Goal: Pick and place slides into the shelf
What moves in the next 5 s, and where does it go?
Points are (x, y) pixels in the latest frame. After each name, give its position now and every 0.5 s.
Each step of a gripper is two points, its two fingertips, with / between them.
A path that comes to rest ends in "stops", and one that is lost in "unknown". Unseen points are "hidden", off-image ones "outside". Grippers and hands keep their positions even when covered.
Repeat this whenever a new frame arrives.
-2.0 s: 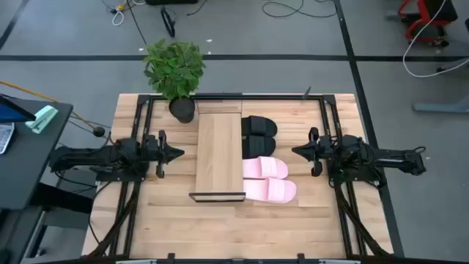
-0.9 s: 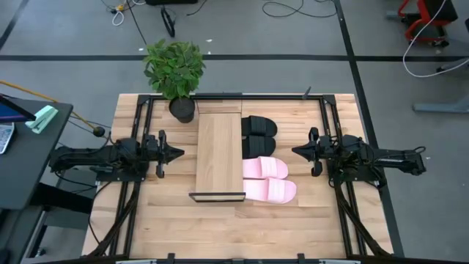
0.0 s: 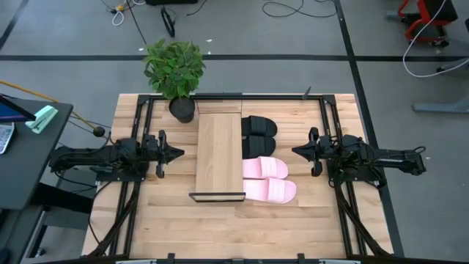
robot's left gripper: (184, 152)/(184, 154) (184, 152)/(184, 153) (184, 152)/(184, 154) (184, 152)/(184, 153) (181, 145)/(181, 146) (178, 138)/(178, 141) (189, 138)/(189, 143) (196, 148)/(196, 153) stops
robot's right gripper: (292, 150)/(292, 150) (292, 150)/(292, 150) (292, 150)/(292, 150) (292, 150)/(292, 150) (296, 141)/(296, 141) (298, 135)/(298, 133) (291, 145)/(292, 143) (292, 161)/(293, 159) (291, 180)/(293, 178) (286, 186)/(291, 184) (278, 189)/(285, 187)

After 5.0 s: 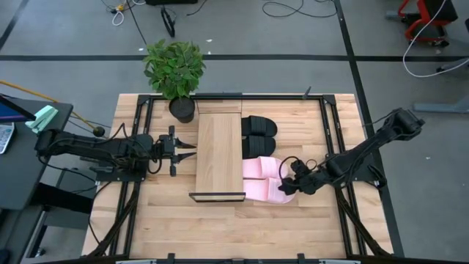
pink slide sandal: (268, 190) (268, 190) (268, 190) (272, 190) (277, 188) (278, 176) (278, 164) (266, 154) (243, 152) (224, 155) (220, 160)
robot's left gripper: (196, 147)/(196, 153) (196, 147)/(196, 153) (196, 148)/(196, 153) (196, 148)/(196, 153) (196, 148)/(196, 153) (196, 148)/(196, 153) (195, 149)/(196, 153) (195, 149)/(196, 153) (195, 155)/(195, 159) (190, 158)/(190, 160) (180, 155)/(180, 156)
robot's right gripper: (278, 189)/(285, 187) (276, 187)/(281, 186) (280, 186)/(280, 186) (286, 186)/(286, 186) (293, 188)/(293, 188) (298, 179)/(298, 179) (291, 171)/(292, 171) (279, 152)/(279, 152) (253, 150)/(253, 150) (240, 156)/(240, 156) (229, 168)/(229, 168)

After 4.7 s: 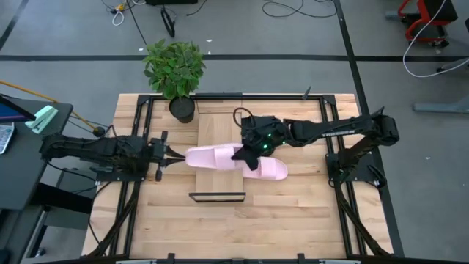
pink slide sandal: (218, 156) (222, 163) (225, 170) (228, 176) (227, 177) (226, 179) (226, 180) (226, 181) stops
robot's right gripper: (231, 160)/(231, 160) (235, 165)/(235, 165) (243, 171)/(243, 171) (245, 172)/(245, 172) (242, 176)/(242, 176) (242, 176)/(242, 176) (242, 178)/(242, 178) (242, 179)/(242, 179) (240, 182)/(240, 182) stops

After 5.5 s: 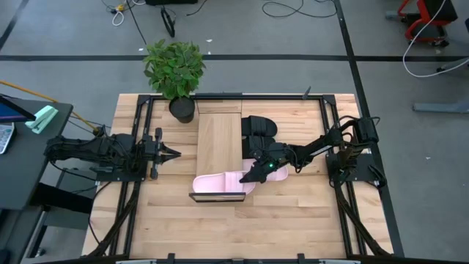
robot's right gripper: (240, 183)/(240, 182) (241, 185)/(241, 183) (241, 185)/(242, 183) (242, 187)/(243, 183) (244, 189)/(244, 185) (250, 179)/(251, 175) (275, 167)/(280, 163) (277, 172)/(282, 171) (276, 168)/(281, 167) (275, 167)/(280, 167) (270, 169)/(275, 169)

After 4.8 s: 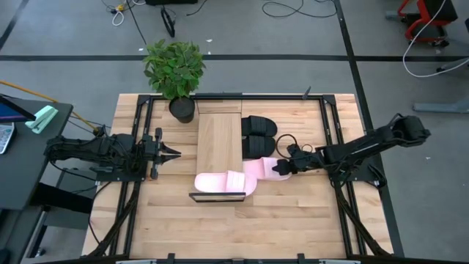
pink slide sandal: (264, 169) (262, 169) (265, 169) (269, 165) (266, 154) (263, 142) (240, 142) (229, 147) (240, 153) (234, 155) (227, 161)
robot's right gripper: (272, 169)/(277, 168) (273, 169)/(273, 168) (274, 167)/(274, 167) (287, 166)/(287, 166) (291, 151)/(292, 151) (278, 142)/(278, 142) (247, 135)/(247, 135) (243, 146)/(243, 146) (252, 153)/(252, 153) (246, 154)/(246, 154) (240, 160)/(240, 160)

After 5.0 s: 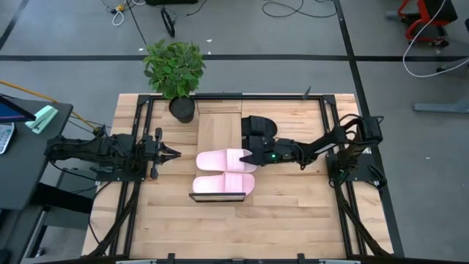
robot's right gripper: (240, 160)/(240, 160) (241, 163)/(241, 163) (241, 161)/(241, 161) (242, 161)/(242, 160) (242, 163)/(242, 163) (238, 161)/(239, 161) (241, 165)/(241, 164) (240, 165)/(242, 165) (241, 166)/(242, 165) (241, 165)/(243, 164) (257, 160)/(260, 159)

